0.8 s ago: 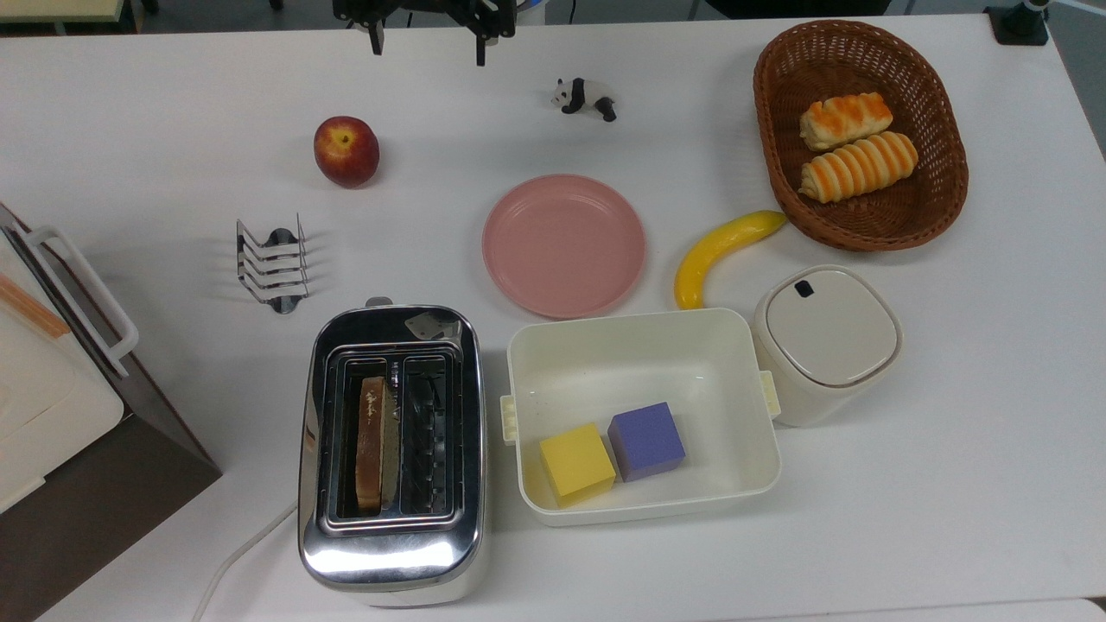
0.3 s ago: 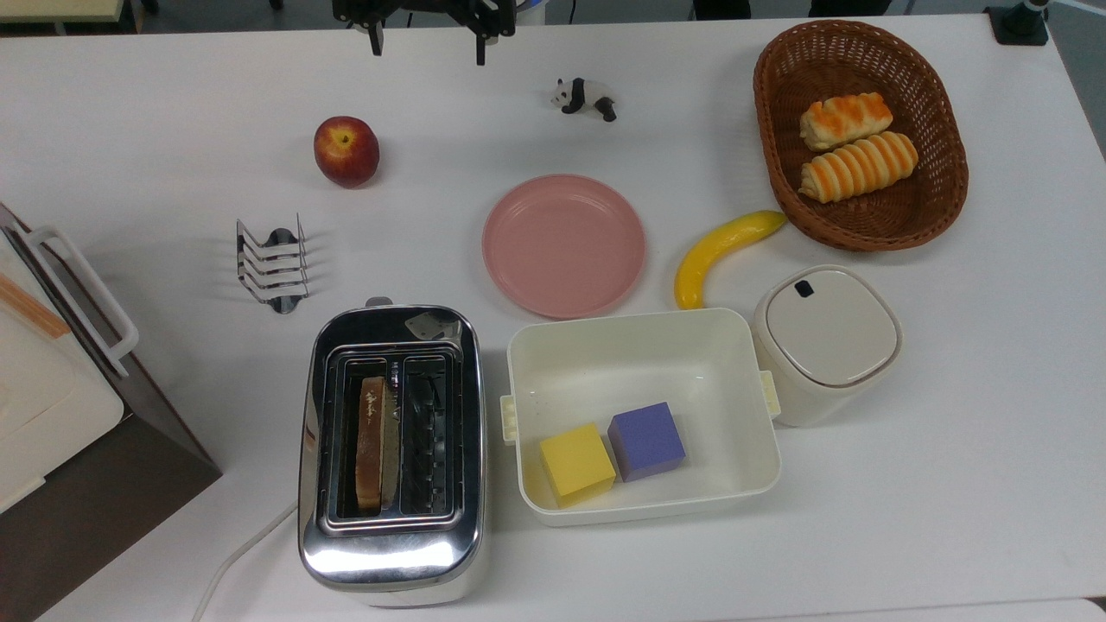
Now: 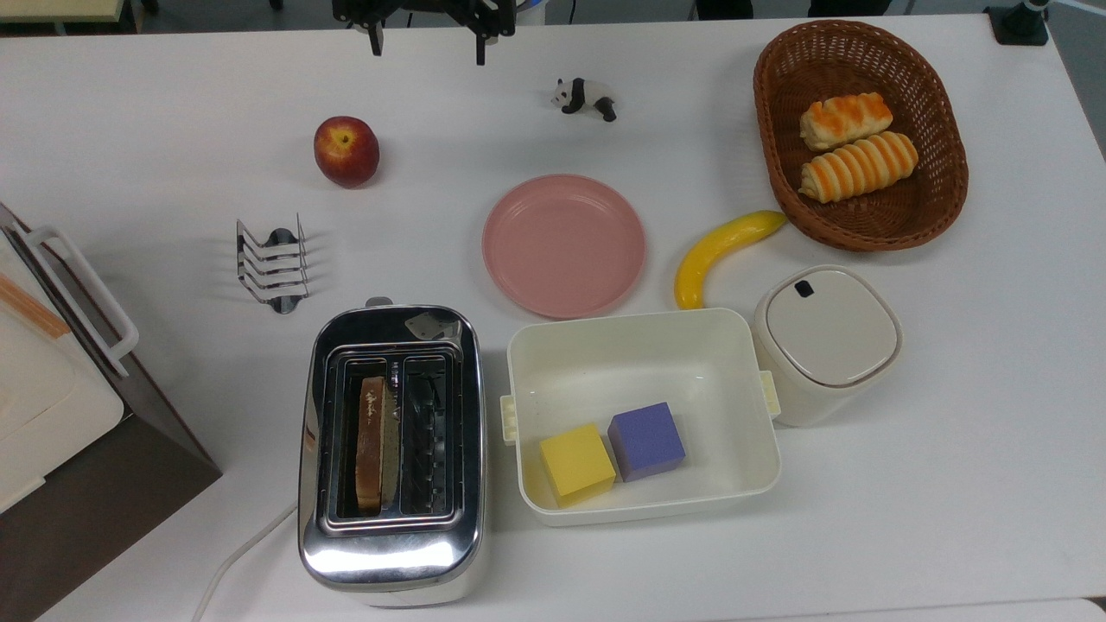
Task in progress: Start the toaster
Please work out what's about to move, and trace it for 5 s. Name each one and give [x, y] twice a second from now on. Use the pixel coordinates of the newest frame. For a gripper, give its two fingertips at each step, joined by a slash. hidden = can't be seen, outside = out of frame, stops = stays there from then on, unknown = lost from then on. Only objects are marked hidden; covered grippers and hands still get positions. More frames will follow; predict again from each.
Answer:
gripper: [383, 49]/[477, 58] [384, 52]/[477, 59] [409, 72]/[498, 74] [425, 83]/[511, 83] [425, 83]/[512, 84] [441, 113]/[494, 111] [422, 201]/[423, 201] [383, 284]/[384, 284] [380, 321]/[381, 321] [384, 331]/[385, 331] [369, 295]/[372, 295]

